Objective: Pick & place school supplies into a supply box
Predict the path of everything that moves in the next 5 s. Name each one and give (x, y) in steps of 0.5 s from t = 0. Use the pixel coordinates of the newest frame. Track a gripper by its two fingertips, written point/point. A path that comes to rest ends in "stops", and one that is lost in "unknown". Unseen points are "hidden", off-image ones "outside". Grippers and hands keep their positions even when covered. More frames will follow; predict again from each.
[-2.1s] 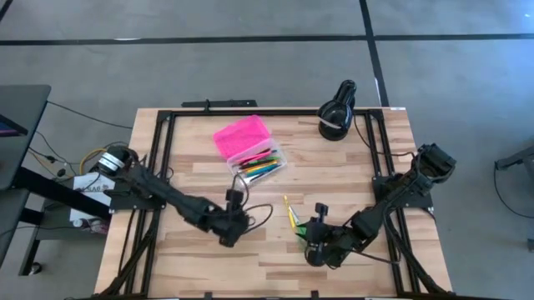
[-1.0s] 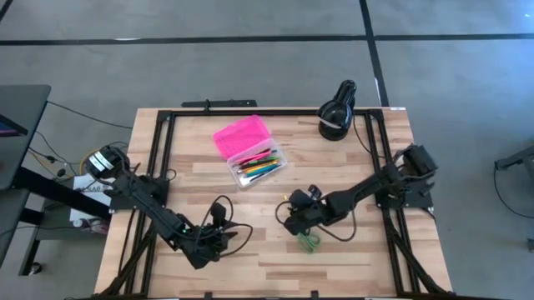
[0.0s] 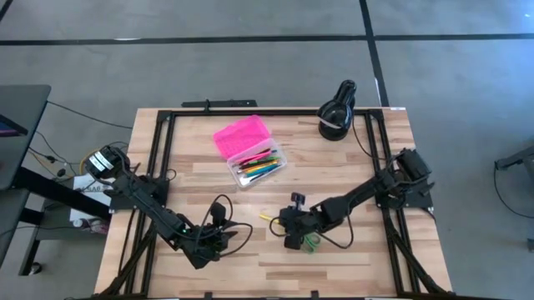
green scissors: (305, 231) (305, 231) (305, 231) (305, 231) (305, 231) (305, 231) (302, 232) (302, 231) (305, 228) (312, 210) (301, 200)
yellow pen: (275, 221) (278, 220) (278, 227) (278, 226) (278, 226) (278, 226) (276, 227) (268, 232) stops
robot's right gripper: (279, 222)/(279, 217) (279, 224)/(280, 219) (275, 229)/(275, 223) (280, 232)/(280, 226) (306, 240)/(308, 234) (309, 245)/(311, 240) (309, 245)/(312, 240) (312, 243)/(315, 239) (315, 238)/(317, 235) (318, 221)/(319, 219) (310, 209)/(312, 206)

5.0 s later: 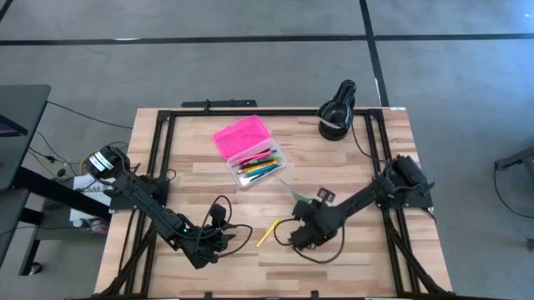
clear supply box with pink lid: (249, 151) (249, 151) (249, 151) (249, 151) (250, 151) (253, 151) (260, 157) stops
green scissors: (301, 200) (284, 170) (268, 153) (259, 156) (260, 158) (262, 161) (268, 170) stops
robot's left gripper: (237, 227)/(236, 235) (237, 227)/(236, 234) (234, 222)/(233, 230) (232, 221)/(232, 229) (231, 221)/(231, 228) (232, 220)/(231, 228) (232, 221)/(231, 228) (235, 218)/(235, 225) (257, 225)/(255, 233) (266, 232)/(265, 240) (272, 233)/(271, 241)
robot's right gripper: (310, 209)/(312, 206) (298, 176)/(298, 173) (278, 154)/(277, 151) (271, 157)/(271, 154) (275, 157)/(274, 154) (281, 164)/(280, 158) (285, 177)/(283, 171) (285, 173)/(284, 167) (296, 186)/(296, 179) (313, 199)/(316, 191) (317, 211)/(319, 204)

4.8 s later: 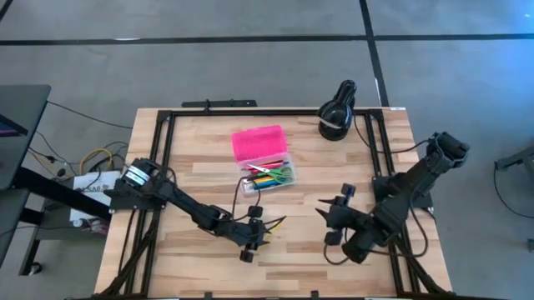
yellow pen: (268, 232) (268, 231) (268, 230) (268, 228) (264, 224) (255, 211) (254, 203) (259, 190) (267, 164) stops
robot's left gripper: (272, 234)/(270, 242) (268, 229)/(267, 236) (261, 223)/(261, 231) (259, 223)/(259, 224) (256, 222)/(255, 224) (246, 207)/(246, 209) (246, 199)/(246, 200) (256, 191)/(256, 193) (260, 166)/(260, 168) (261, 161)/(261, 167) (244, 133)/(245, 141)
robot's right gripper: (316, 207)/(319, 200) (317, 213)/(319, 205) (316, 213)/(318, 205) (315, 214)/(318, 206) (315, 214)/(318, 207) (315, 215)/(318, 207) (315, 215)/(318, 207) (315, 215)/(318, 207) (316, 214)/(318, 207) (314, 211)/(317, 204) (289, 195)/(292, 188)

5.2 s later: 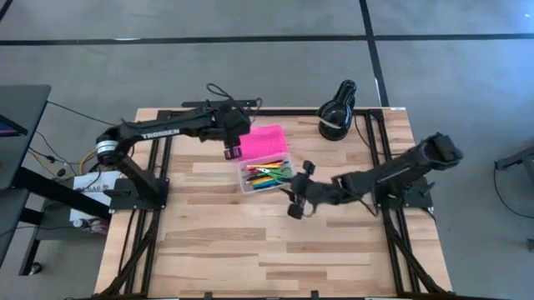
clear supply box with pink lid: (263, 159) (263, 159) (263, 159) (264, 163) (268, 172) (270, 176) (270, 176) (270, 176) (270, 178) (269, 187) (279, 211)
green scissors: (271, 172) (271, 172) (271, 172) (273, 176) (278, 185) (280, 189) (280, 189) (280, 189) (280, 191) (281, 200) (293, 212)
yellow pen: (264, 167) (264, 167) (264, 167) (266, 170) (270, 179) (272, 182) (272, 182) (272, 182) (272, 185) (271, 196) (282, 215)
robot's left gripper: (236, 129)/(238, 137) (222, 131)/(225, 139) (216, 130)/(220, 138) (218, 132)/(221, 139) (218, 132)/(221, 139) (223, 131)/(226, 139) (224, 131)/(227, 139) (223, 132)/(226, 139) (223, 132)/(226, 139) (223, 132)/(226, 139) (220, 135)/(223, 143)
robot's right gripper: (279, 189)/(281, 182) (264, 174)/(267, 168) (263, 188)/(264, 182) (268, 194)/(269, 188) (276, 210)/(276, 204) (278, 220)/(278, 213) (264, 186)/(266, 181) (261, 168)/(265, 164) (264, 175)/(267, 171) (264, 190)/(266, 185) (270, 212)/(270, 206)

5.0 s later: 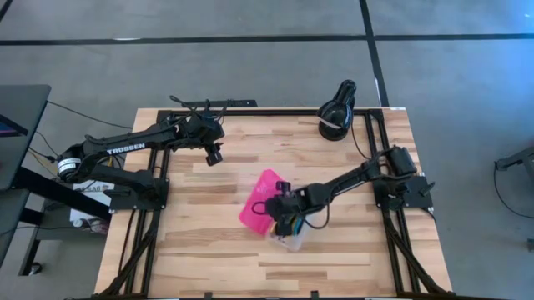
clear supply box with pink lid: (279, 211) (278, 211) (278, 211) (278, 211) (278, 211) (273, 207) (262, 198) (256, 197) stops
green scissors: (293, 212) (293, 212) (293, 212) (293, 212) (293, 212) (288, 209) (274, 198) (268, 196) (266, 195) (265, 193) (263, 192)
yellow pen: (282, 215) (281, 216) (281, 216) (281, 216) (281, 216) (277, 213) (266, 204) (260, 201) (259, 201) stops
robot's left gripper: (220, 135)/(223, 143) (223, 140)/(225, 147) (227, 153)/(227, 161) (232, 158)/(232, 166) (232, 161)/(232, 169) (226, 170)/(226, 178) (223, 189)/(223, 197) (222, 195)/(222, 203) (221, 202)/(220, 210) (222, 199)/(221, 207) (227, 197)/(226, 205)
robot's right gripper: (270, 212)/(270, 206) (271, 208)/(271, 202) (297, 226)/(298, 219) (313, 240)/(314, 234) (319, 224)/(322, 219) (312, 211)/(315, 206) (298, 197)/(300, 192) (291, 188)/(292, 183) (289, 183)/(290, 178) stops

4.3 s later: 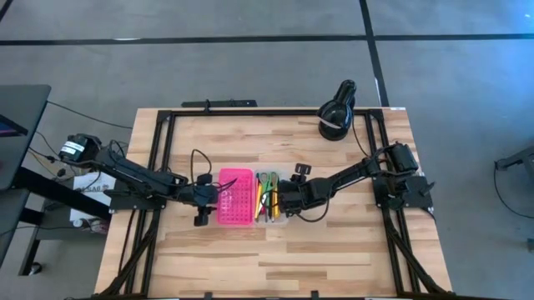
clear supply box with pink lid: (254, 197) (255, 195) (257, 192) (259, 190) (260, 190) (262, 189) (264, 190) (265, 191) stops
robot's left gripper: (221, 200)/(221, 208) (224, 198)/(223, 206) (230, 196)/(229, 205) (235, 192)/(234, 201) (241, 190)/(239, 199) (246, 186)/(246, 195) (251, 187)/(250, 195) (249, 189)/(249, 197) (249, 192)/(249, 200) (248, 180)/(249, 188) (248, 180)/(249, 188)
robot's right gripper: (289, 183)/(290, 178) (289, 183)/(290, 178) (286, 183)/(288, 178) (285, 183)/(286, 178) (284, 183)/(286, 178) (284, 183)/(285, 178) (292, 184)/(293, 178) (270, 198)/(270, 192) (276, 193)/(277, 188) stops

